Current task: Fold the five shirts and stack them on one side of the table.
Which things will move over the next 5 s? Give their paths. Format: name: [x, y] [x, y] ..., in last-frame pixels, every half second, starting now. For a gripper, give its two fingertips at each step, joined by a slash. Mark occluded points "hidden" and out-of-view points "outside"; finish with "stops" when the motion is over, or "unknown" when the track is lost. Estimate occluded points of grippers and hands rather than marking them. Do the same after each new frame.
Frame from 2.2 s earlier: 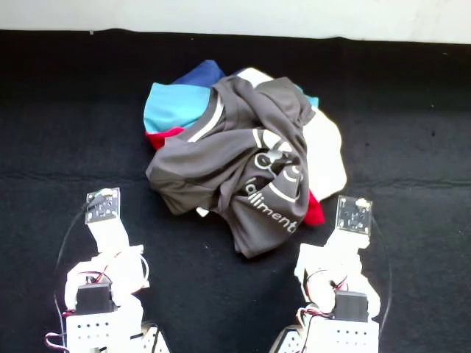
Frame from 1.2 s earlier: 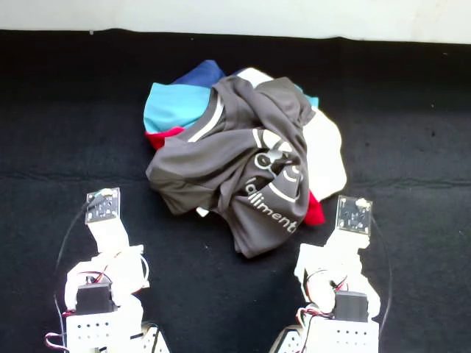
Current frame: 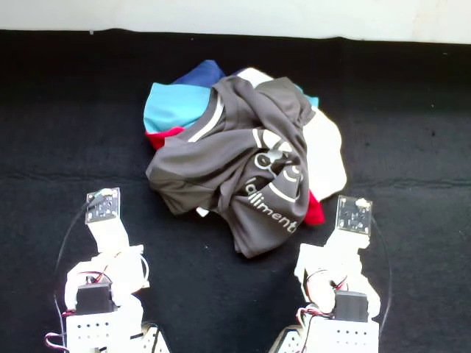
gray printed shirt: [237, 163] [237, 163] [237, 163] [237, 163] [237, 163] [237, 163] [238, 164] [238, 165] [192, 173] [116, 186] [39, 200]
white shirt: [290, 141] [290, 141] [290, 141] [290, 141] [290, 141] [290, 141] [290, 141] [290, 141] [285, 142] [276, 144] [267, 145]
red shirt: [233, 174] [233, 174] [233, 174] [233, 174] [233, 174] [233, 174] [233, 174] [233, 174] [226, 176] [214, 181] [202, 186]
left gripper: [124, 249]/[131, 247] [124, 249]/[131, 247] [131, 249]/[139, 248] [137, 249]/[145, 249] [137, 239]/[157, 240] [147, 214]/[183, 218] [177, 190]/[206, 194] [206, 166]/[230, 170] [171, 163]/[189, 166] [93, 175]/[105, 176] [16, 187]/[21, 186]

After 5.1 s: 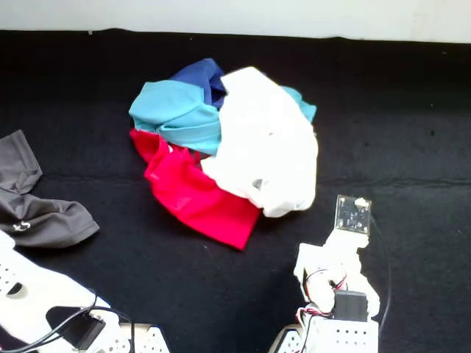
white shirt: [265, 146] [265, 146] [265, 146] [265, 146] [266, 144] [209, 142] [125, 158] [54, 176] [52, 180] stops
red shirt: [200, 187] [200, 187] [200, 187] [200, 187] [200, 187] [137, 184] [81, 179] [39, 176] [37, 180] stops
turquoise shirt: [213, 118] [213, 118] [213, 118] [213, 118] [213, 118] [213, 128] [185, 140] [158, 149] stops
royal blue printed shirt: [213, 96] [213, 96] [213, 96] [213, 96] [213, 96] [212, 96] [203, 99] [194, 103] [194, 103] [194, 103] [199, 102]
left gripper: [0, 190]/[4, 188] [6, 166]/[34, 157] [70, 141]/[117, 133] [177, 159]/[226, 164] [201, 162]/[233, 169] [130, 144]/[143, 146] outside outside [6, 138]/[52, 118] [121, 158]/[162, 156] [151, 179]/[180, 180]
right gripper: [324, 249]/[331, 250] [320, 233]/[334, 240] [327, 216]/[346, 228] [348, 218]/[366, 229] [376, 189]/[402, 200] [382, 178]/[408, 187] [329, 165]/[357, 168] [266, 144]/[295, 140] [239, 125]/[265, 120] [227, 129]/[239, 126] [244, 107]/[252, 106]

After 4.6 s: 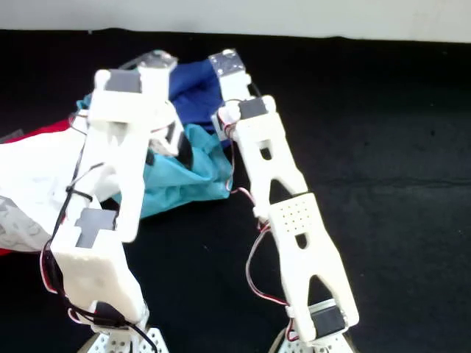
gray printed shirt: [22, 200] [22, 200] hidden [22, 206] [22, 206] [22, 206] [23, 209] [25, 216] [28, 229] stops
white shirt: [52, 180] [50, 180] [35, 190] [35, 199] [36, 201] [37, 202] [33, 202] [23, 200] hidden hidden hidden
red shirt: [37, 180] [37, 180] hidden [68, 165] [72, 164] [74, 163] [68, 163] [53, 161] [36, 167] [32, 169] [32, 169]
turquoise shirt: [158, 149] [158, 149] [127, 146] [57, 154] [44, 158] [38, 159] [33, 162] [19, 171] hidden hidden hidden
royal blue printed shirt: [194, 103] [200, 101] [231, 103] [243, 97] [237, 92] [238, 101] [241, 113] [241, 113] [226, 111] [223, 149] [216, 175]
left gripper: [149, 163]/[190, 166] [152, 182]/[178, 184] [41, 141]/[49, 138] outside outside outside [34, 137]/[76, 126] [31, 177]/[59, 167] outside outside outside
right gripper: [225, 131]/[234, 128] [249, 101]/[257, 100] [306, 71]/[314, 71] [332, 38]/[341, 40] [304, 26]/[312, 27] [292, 35]/[301, 37] [291, 50]/[300, 51] [291, 50]/[300, 51] [251, 59]/[260, 59] [193, 152]/[201, 148] [222, 155]/[243, 147]

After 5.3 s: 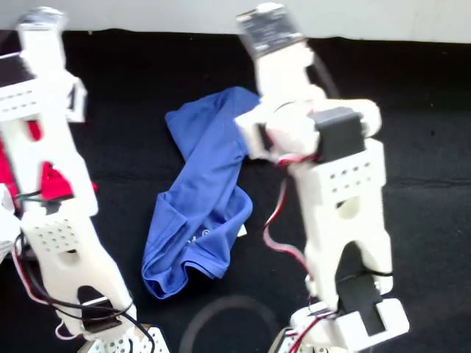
royal blue printed shirt: [210, 187] [210, 187] [210, 187] [210, 187] [210, 187] [200, 192] [191, 195] [190, 195] [191, 196] [191, 185] [188, 132]
left gripper: [50, 131]/[88, 124] [112, 175]/[146, 179] [155, 224]/[179, 235] [160, 221]/[184, 231] [158, 213]/[174, 218] [113, 203]/[121, 204] [78, 205]/[85, 204] [79, 204]/[86, 204] [91, 200]/[98, 200] [91, 176]/[99, 175] [62, 75]/[71, 75]
right gripper: [253, 140]/[284, 131] [310, 129]/[345, 128] [327, 140]/[361, 141] [325, 146]/[358, 147] [324, 150]/[356, 150] [303, 139]/[335, 137] [263, 131]/[292, 126] [250, 128]/[270, 124] [256, 124]/[265, 122] [271, 101]/[280, 100] [321, 24]/[330, 26]

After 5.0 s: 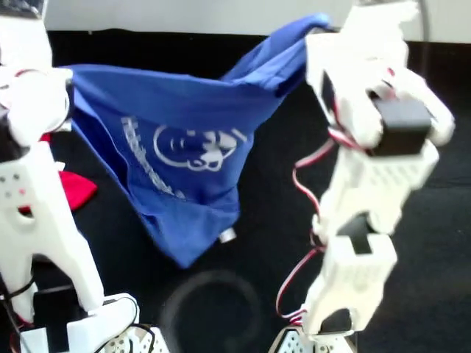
royal blue printed shirt: [188, 132] [197, 126] [240, 132] [254, 158] [236, 221] [234, 206] [235, 146] [228, 131] [230, 155] [237, 168] [238, 172]
left gripper: [62, 75]/[71, 75] [56, 60]/[66, 60] [34, 63]/[44, 62] [57, 107]/[68, 107] [16, 132]/[22, 129] [26, 110]/[33, 108] [59, 60]/[69, 59] [80, 59]/[89, 59] [101, 115]/[108, 116] [116, 150]/[124, 151] [115, 187]/[121, 188]
right gripper: [321, 24]/[330, 26] [399, 15]/[409, 18] [464, 9]/[470, 12] [470, 53]/[470, 57] outside outside [423, 0]/[434, 1] [361, 22]/[371, 23] [329, 71]/[338, 72] [328, 107]/[337, 109] [337, 143]/[345, 144]

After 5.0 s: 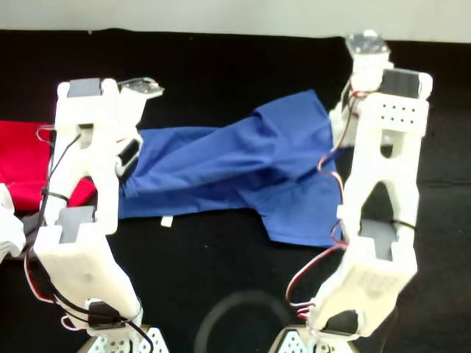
left gripper: [115, 187]/[121, 188] [116, 197]/[122, 198] [114, 195]/[124, 196] [103, 177]/[125, 178] [114, 145]/[126, 147] [127, 144]/[137, 145] [116, 132]/[125, 132] [122, 126]/[132, 126] [117, 134]/[127, 134] [97, 126]/[106, 125] [91, 121]/[100, 119]
right gripper: [337, 143]/[345, 144] [336, 182]/[344, 184] [334, 206]/[345, 208] [329, 199]/[353, 201] [324, 145]/[349, 145] [316, 137]/[336, 137] [325, 129]/[338, 130] [307, 112]/[321, 112] [320, 122]/[333, 122] [344, 104]/[358, 107] [331, 113]/[344, 115]

